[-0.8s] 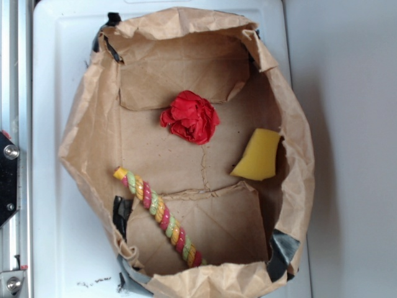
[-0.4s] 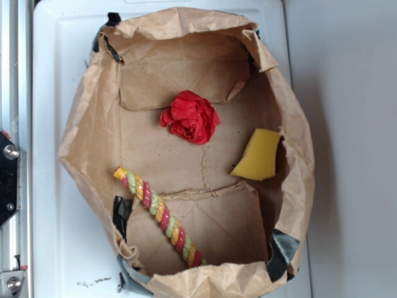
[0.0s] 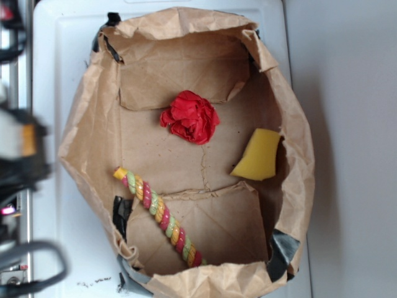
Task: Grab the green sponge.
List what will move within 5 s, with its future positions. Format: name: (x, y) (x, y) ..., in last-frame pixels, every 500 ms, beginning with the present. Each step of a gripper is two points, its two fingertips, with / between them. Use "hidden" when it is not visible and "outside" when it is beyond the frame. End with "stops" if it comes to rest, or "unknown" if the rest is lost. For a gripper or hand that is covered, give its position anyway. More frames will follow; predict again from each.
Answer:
black robot gripper: outside outside (191, 88)/(191, 169) (223, 91)/(223, 171) (233, 90)/(233, 171) (240, 90)/(240, 168) (242, 94)/(242, 168) (244, 108)/(244, 175) (264, 116)/(264, 179) (273, 119)/(273, 180) (273, 121)/(273, 180)

